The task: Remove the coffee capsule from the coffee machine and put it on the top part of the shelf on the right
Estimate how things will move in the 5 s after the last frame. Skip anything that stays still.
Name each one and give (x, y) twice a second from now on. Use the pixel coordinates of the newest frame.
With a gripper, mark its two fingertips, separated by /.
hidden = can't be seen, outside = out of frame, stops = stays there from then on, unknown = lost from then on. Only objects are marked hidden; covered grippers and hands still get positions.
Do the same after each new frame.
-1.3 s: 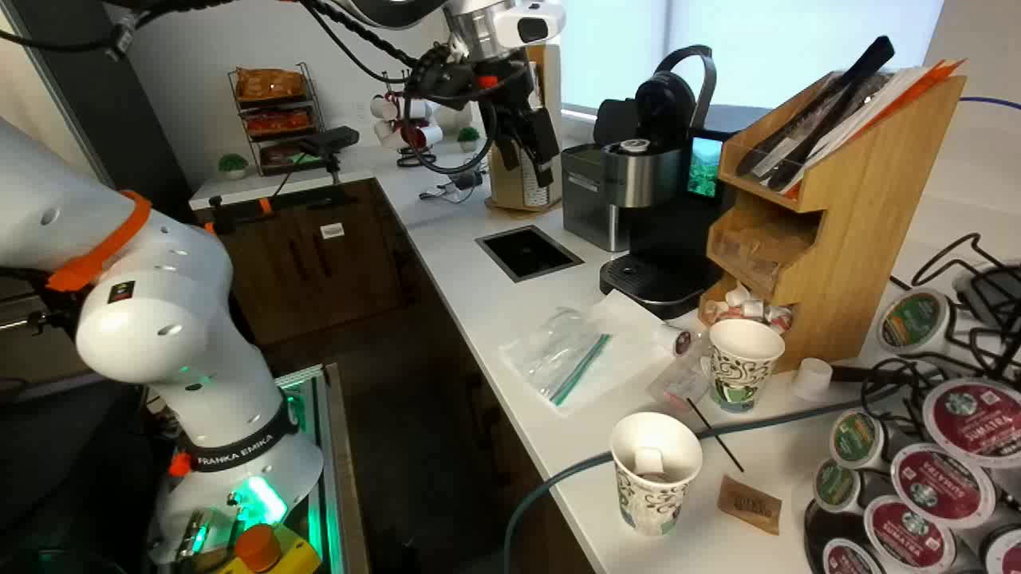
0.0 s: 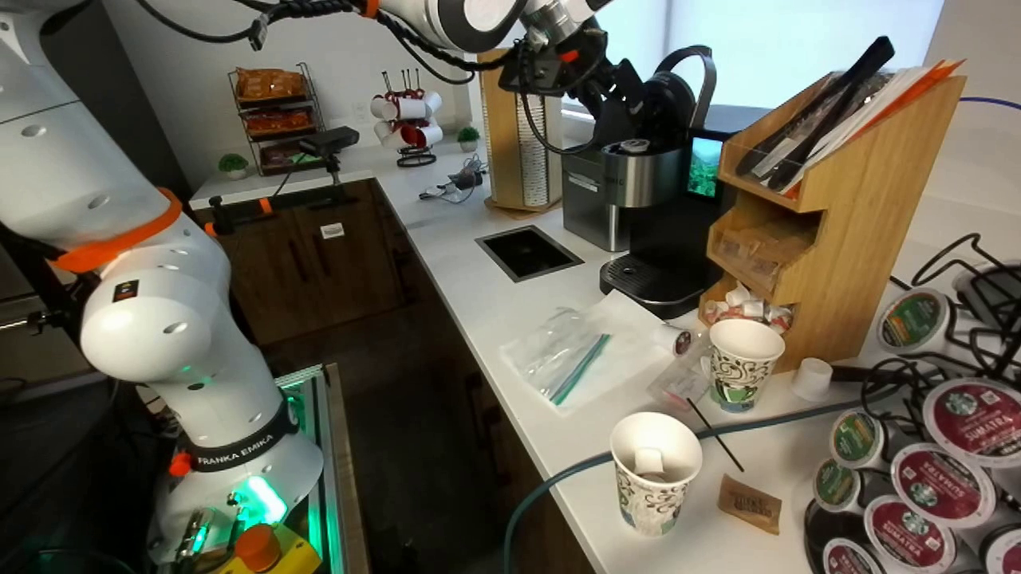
white coffee capsule: (635, 155) (635, 155) (635, 155) (635, 155) (635, 155) (635, 155) (635, 155) (635, 155) (636, 138) (655, 118) (687, 102)
gripper: (640, 123)/(602, 118) (653, 146)/(618, 137) (655, 127)/(621, 119) (657, 128)/(625, 120) (649, 143)/(621, 134) (648, 150)/(623, 142) (648, 152)/(624, 144) (647, 147)/(628, 142) (650, 135)/(631, 132) (651, 99)/(633, 96) (685, 92)/(670, 89)

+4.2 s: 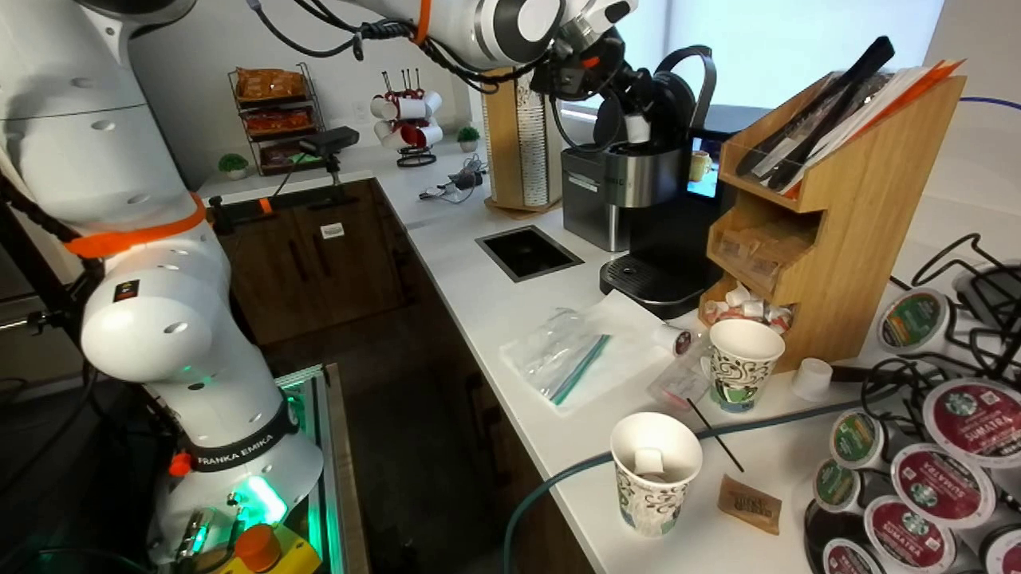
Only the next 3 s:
white coffee capsule: (636, 128) (668, 111) (706, 97) (772, 99) (808, 112) (805, 140) (793, 151)
gripper: (651, 119)/(633, 115) (653, 102)/(636, 99) (728, 73)/(712, 67) (787, 82)/(770, 65) (837, 109)/(820, 90) (830, 136)/(812, 119) (844, 98)/(808, 78)

